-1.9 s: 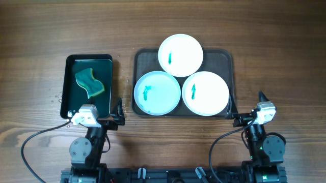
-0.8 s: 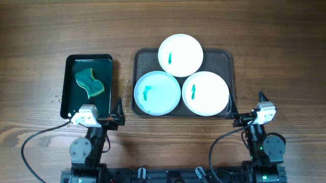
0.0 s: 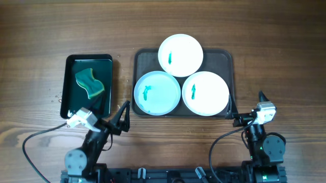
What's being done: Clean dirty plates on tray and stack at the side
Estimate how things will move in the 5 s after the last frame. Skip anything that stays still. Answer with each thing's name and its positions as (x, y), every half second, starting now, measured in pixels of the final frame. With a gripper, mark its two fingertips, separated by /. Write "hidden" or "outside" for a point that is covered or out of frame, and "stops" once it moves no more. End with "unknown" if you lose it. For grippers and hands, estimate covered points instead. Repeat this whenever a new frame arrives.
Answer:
green and yellow sponge: (90, 83) (90, 83) (90, 83) (91, 84) (92, 85) (90, 87) (85, 80) (88, 92) (94, 72) (160, 91) (156, 95)
robot's left gripper: (105, 91)/(127, 101) (75, 86)/(104, 79) (75, 90)/(93, 73) (78, 94)/(96, 78) (86, 89)/(96, 80) (89, 88)/(89, 88) (85, 83)/(86, 83) (78, 77)/(79, 77) (94, 71)/(94, 71) (162, 90)/(162, 90) (150, 97)/(165, 91)

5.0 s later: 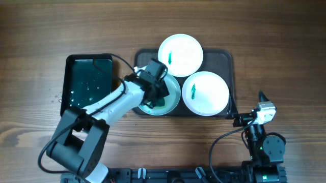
green and yellow sponge: (156, 95) (155, 94) (155, 94) (155, 94) (156, 94) (157, 94) (157, 94) (157, 94) (157, 94) (157, 94) (148, 97)
robot's left gripper: (150, 97)/(165, 91) (107, 90)/(128, 74) (104, 91)/(125, 75) (104, 91)/(125, 75) (104, 91)/(125, 75) (104, 91)/(125, 75) (104, 91)/(124, 75) (105, 91)/(126, 75) (134, 91)/(147, 86) (156, 96)/(166, 93) (148, 98)/(149, 98)
robot's right gripper: (231, 95)/(259, 92) (237, 107)/(260, 88) (204, 53)/(219, 48) (168, 81)/(177, 80) (167, 87)/(178, 85) (166, 87)/(178, 84) (169, 84)/(182, 80) (175, 93)/(184, 91) (178, 92)/(180, 91) stops

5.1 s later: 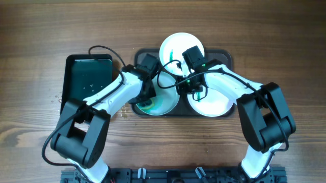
green and yellow sponge: (146, 98) (153, 83) (141, 94) (121, 92) (101, 89) stops
light blue plate: (156, 93) (156, 93) (158, 88) (162, 76) (166, 63) (164, 70) (204, 50) (238, 40) (250, 49) (257, 54) (257, 54)
robot's left gripper: (141, 98)/(142, 98) (155, 83)/(155, 83) (138, 93)/(138, 93) (108, 80)/(108, 80) (97, 87)/(97, 87) stops
robot's right gripper: (177, 91)/(179, 91) (177, 91)/(178, 91) (177, 91)/(178, 91) (180, 78)/(181, 78) (185, 49)/(185, 49) (176, 47)/(177, 46) (213, 32)/(213, 32) (273, 59)/(273, 59) (279, 32)/(291, 40) (198, 42)/(208, 38) (193, 52)/(201, 49)

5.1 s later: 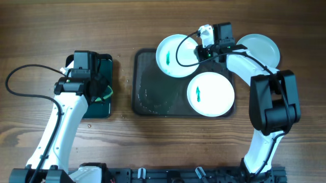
green and yellow sponge: (101, 89) (111, 82) (137, 80) (147, 80) (151, 81) (156, 82) (149, 84) (153, 83) (131, 78) (102, 78) (92, 84)
pale mint plate: (178, 56) (158, 79) (156, 83) (156, 83) (157, 82) (157, 81) (156, 81) (156, 81) (159, 76) (169, 53) (176, 42)
robot's left gripper: (97, 87)/(97, 87) (108, 81)/(108, 81) (134, 78)/(134, 78) (155, 79)/(155, 79) (159, 74)/(160, 74) (158, 80)/(158, 80) (140, 80)/(140, 80) (154, 84)/(154, 84) (133, 70)/(133, 70) (93, 78)/(93, 78) (87, 81)/(87, 81)
robot's right gripper: (195, 51)/(198, 50) (171, 70)/(176, 69) (172, 73)/(172, 73) (173, 74)/(173, 74) (180, 72)/(181, 72) (178, 75)/(178, 75) (176, 76)/(176, 76) (176, 76)/(176, 76) (178, 73)/(178, 73) (182, 35)/(183, 35) (165, 30)/(165, 30)

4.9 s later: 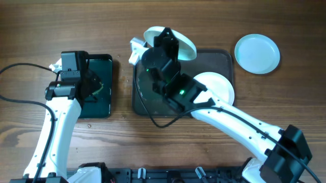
green and yellow sponge: (92, 84) (92, 84) (92, 84) (92, 84) (93, 84) (94, 83) (113, 78) (154, 78) (175, 80) (168, 75) (174, 86)
pale mint plate: (170, 44) (200, 34) (246, 45) (258, 53) stops
white plate: (211, 95) (211, 95) (211, 95) (211, 95) (210, 94) (207, 94) (194, 91) (183, 86) (181, 86) stops
robot's left gripper: (87, 81)/(87, 81) (87, 82)/(87, 81) (87, 81)/(87, 81) (87, 82)/(87, 81) (88, 81)/(88, 81) (89, 81)/(89, 81) (103, 77)/(103, 77) (170, 75)/(170, 75) (174, 85)/(174, 85) (167, 76)/(167, 76) (170, 83)/(170, 83)
robot's right gripper: (166, 28)/(166, 28) (221, 24)/(221, 24) (276, 50)/(277, 51) (272, 54)/(280, 61) (214, 65)/(226, 61) (217, 89)/(226, 85) (209, 86)/(209, 86) (202, 81)/(202, 81) (200, 81)/(200, 81) stops

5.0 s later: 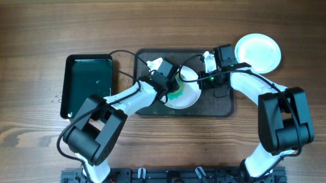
green and yellow sponge: (174, 86) (141, 71) (98, 84) (88, 88) stops
white plate: (179, 87) (181, 86) (180, 80) (182, 61) (191, 53) (208, 51) (235, 52) (257, 52) stops
robot's left gripper: (170, 83)/(170, 83) (137, 68)/(138, 68) (85, 83)/(85, 83) (82, 87)/(93, 74) (72, 84)/(88, 63) stops
robot's right gripper: (198, 82)/(199, 82) (201, 80)/(201, 80) (198, 66)/(198, 66) (191, 51)/(191, 51) (187, 52)/(188, 52) (246, 39)/(246, 39) (279, 57)/(280, 59) (280, 48)/(300, 65) (264, 64)/(285, 80) (258, 63)/(280, 77) (249, 82)/(273, 85)

